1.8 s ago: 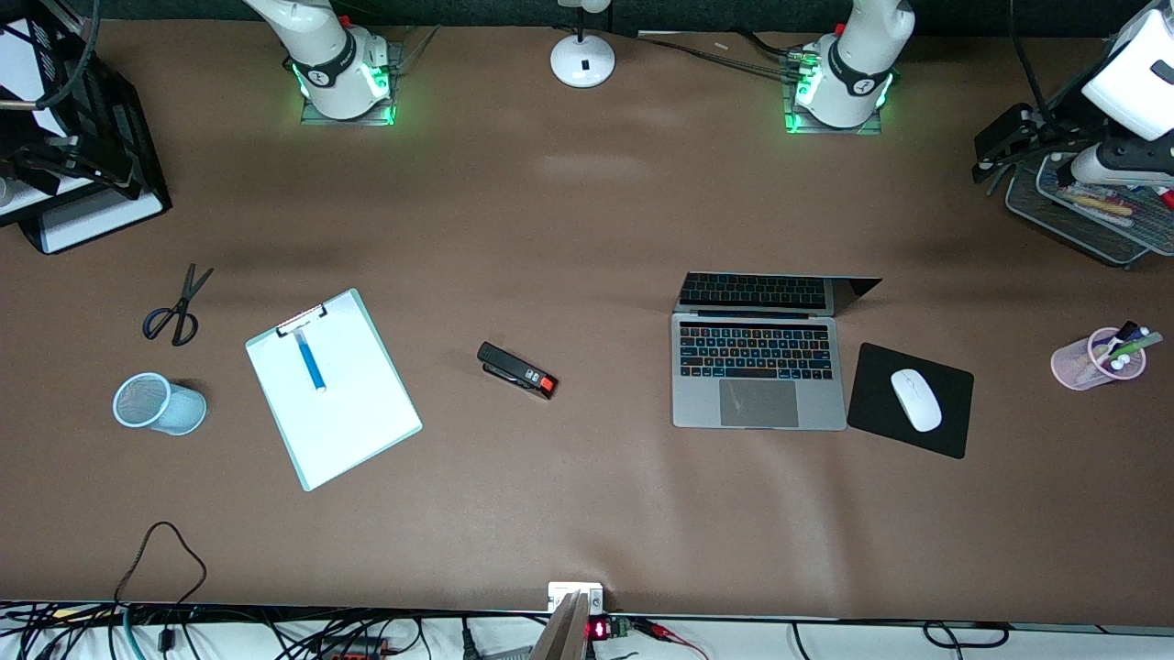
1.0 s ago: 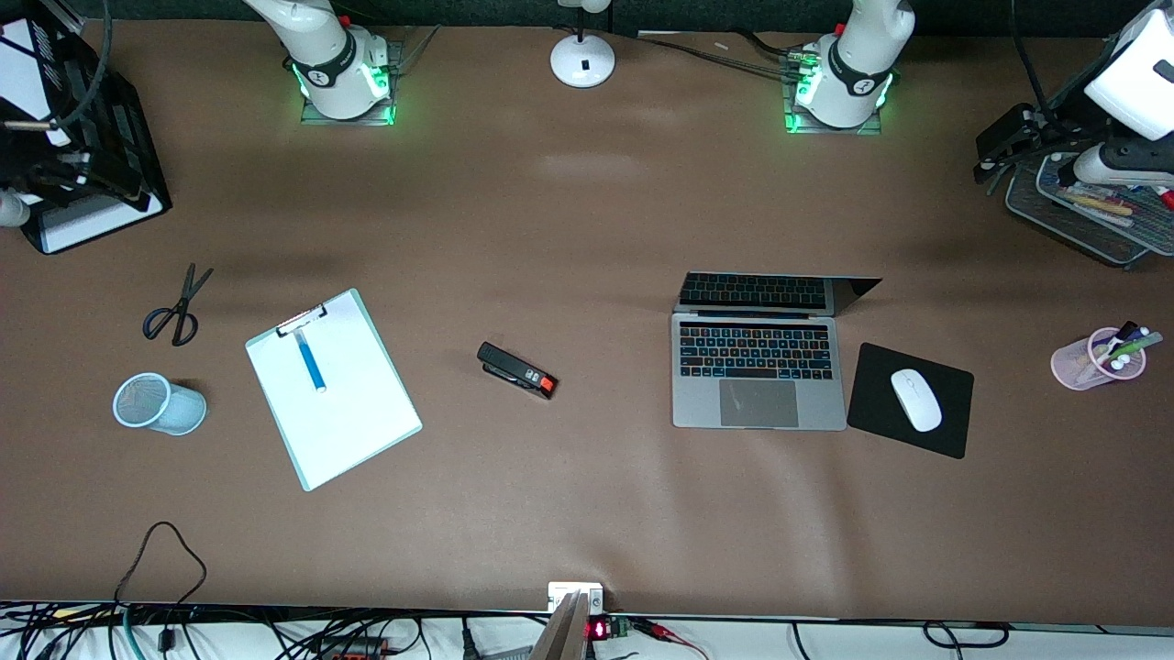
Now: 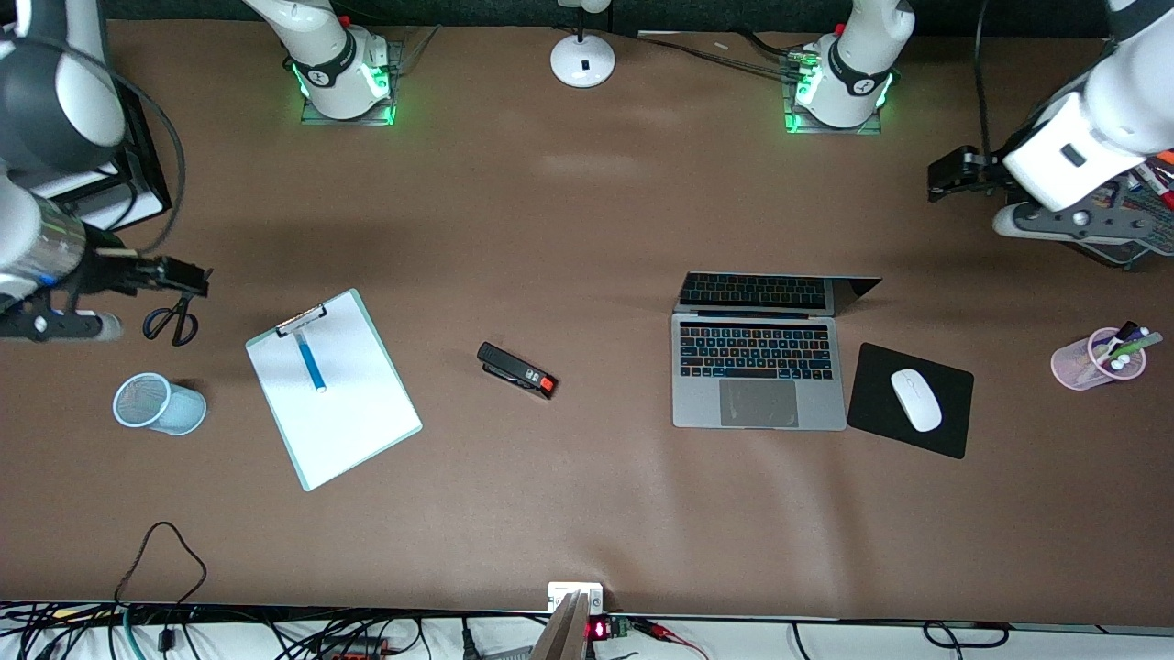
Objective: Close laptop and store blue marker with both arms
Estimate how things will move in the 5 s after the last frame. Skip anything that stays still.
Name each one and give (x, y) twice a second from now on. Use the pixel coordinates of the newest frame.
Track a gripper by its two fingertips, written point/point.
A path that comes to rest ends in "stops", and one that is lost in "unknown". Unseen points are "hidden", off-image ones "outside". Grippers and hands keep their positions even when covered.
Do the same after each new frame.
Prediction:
robot's left gripper: (930, 196)/(1002, 201) (871, 199)/(939, 201) (829, 218)/(892, 216) (798, 231)/(857, 228) (775, 241)/(830, 240) (763, 255)/(818, 255) (755, 266)/(808, 266) (748, 281)/(800, 282) (742, 299)/(795, 300) (738, 312)/(789, 312) (733, 324)/(784, 325)
robot's right gripper: (138, 291)/(202, 292) (194, 336)/(252, 333) (227, 364)/(281, 351) (253, 386)/(301, 367) (273, 394)/(317, 372) (289, 397)/(327, 377) (292, 396)/(328, 378) (295, 394)/(324, 380) (297, 393)/(323, 380) (299, 392)/(324, 380) (307, 389)/(319, 383)

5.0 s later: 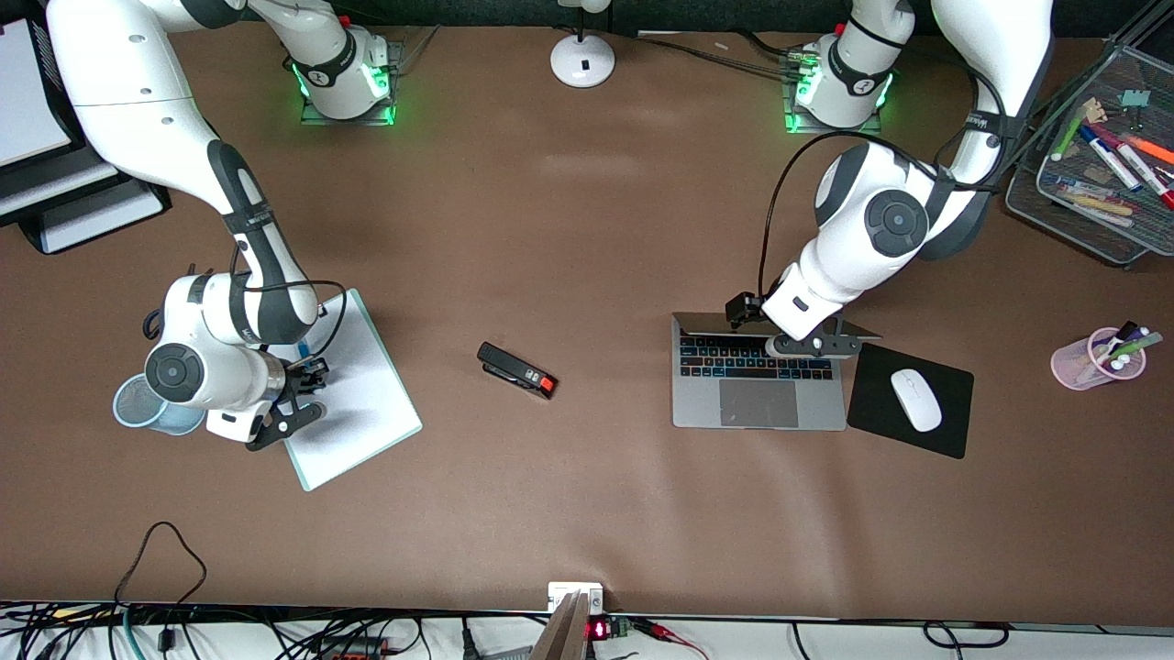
blue marker: (310, 361) (308, 363) (269, 375) (223, 387) (174, 396) (177, 400) (166, 393) (155, 387) (150, 370) (145, 361) (137, 364)
robot's left gripper: (733, 324)/(784, 325) (726, 341)/(776, 341) (721, 355)/(769, 355) (721, 367)/(767, 367) (726, 374)/(773, 375) (721, 375)/(767, 376) (721, 378)/(767, 379) (750, 388)/(801, 387) (830, 352)/(891, 346) (892, 302)/(962, 294) (968, 246)/(1049, 249)
robot's right gripper: (307, 389)/(319, 383) (308, 390)/(316, 386) (276, 413)/(285, 409) (249, 415)/(259, 410) (211, 415)/(222, 408) (188, 412)/(198, 403) (161, 409)/(169, 399) (155, 402)/(160, 391) (163, 369)/(165, 358) (156, 359)/(158, 349) (141, 363)/(143, 353)

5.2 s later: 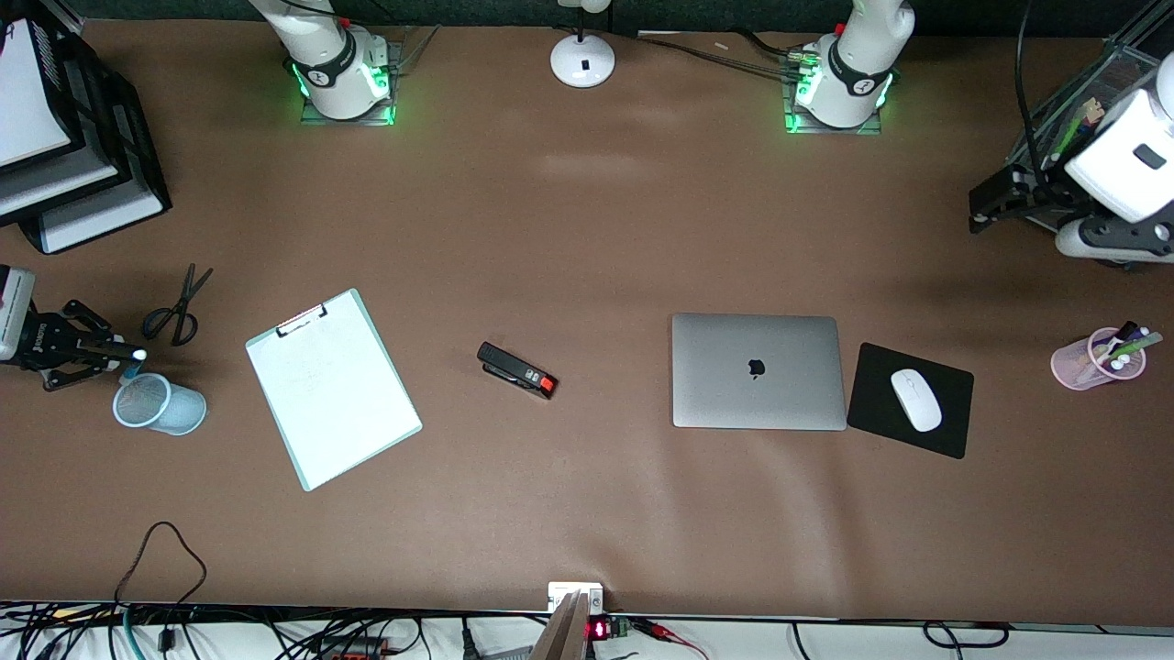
blue marker: (132, 367) (141, 368) (147, 374) (147, 376) (148, 381) (156, 403) stops
robot's left gripper: (972, 227)/(1054, 232) (953, 215)/(1033, 220) (958, 215)/(1038, 219) (969, 218)/(1051, 222) (975, 210)/(1058, 213) (968, 204)/(1051, 208) (981, 192)/(1066, 196) (981, 189)/(1066, 196) (975, 194)/(1059, 200) (975, 195)/(1059, 201) (966, 193)/(1044, 202)
robot's right gripper: (142, 362)/(144, 352) (149, 363)/(150, 354) (157, 367)/(158, 358) (157, 368)/(157, 360) (154, 372)/(155, 363) (140, 385)/(145, 357) (74, 390)/(90, 333) (62, 374)/(86, 310) (84, 329)/(118, 265) (115, 311)/(163, 261) (140, 281)/(198, 262)

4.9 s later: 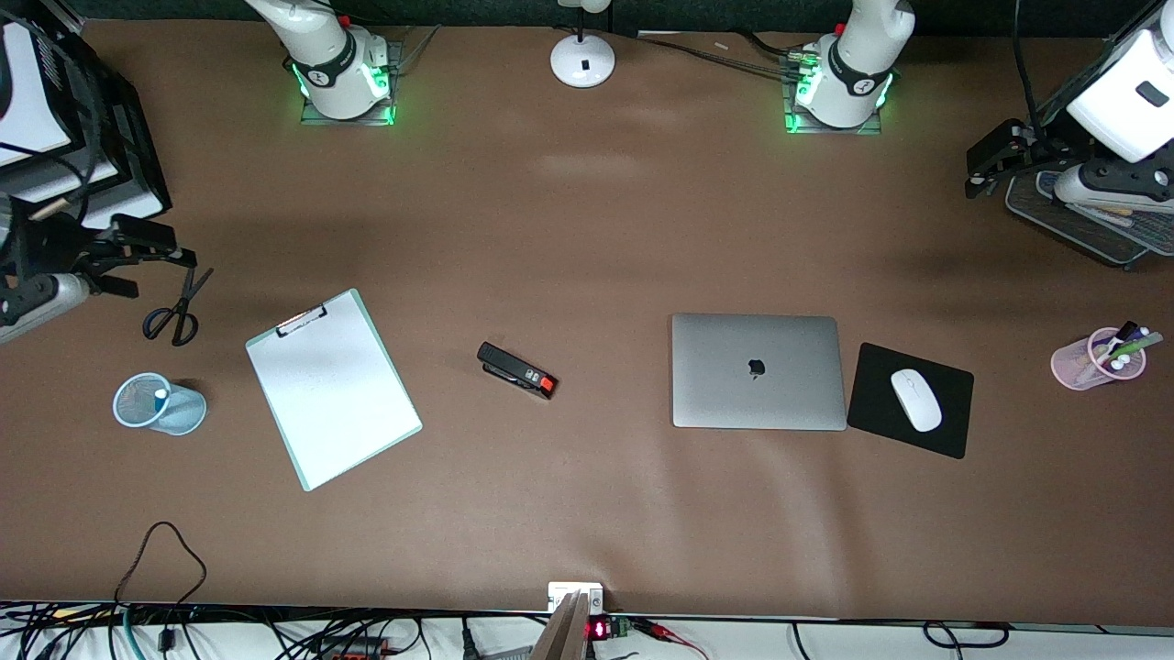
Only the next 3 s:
robot's right gripper: (137, 290)/(191, 262) (141, 256)/(205, 247) (98, 233)/(166, 234) outside/(68, 229) outside/(66, 223) outside/(72, 207) outside/(71, 201)

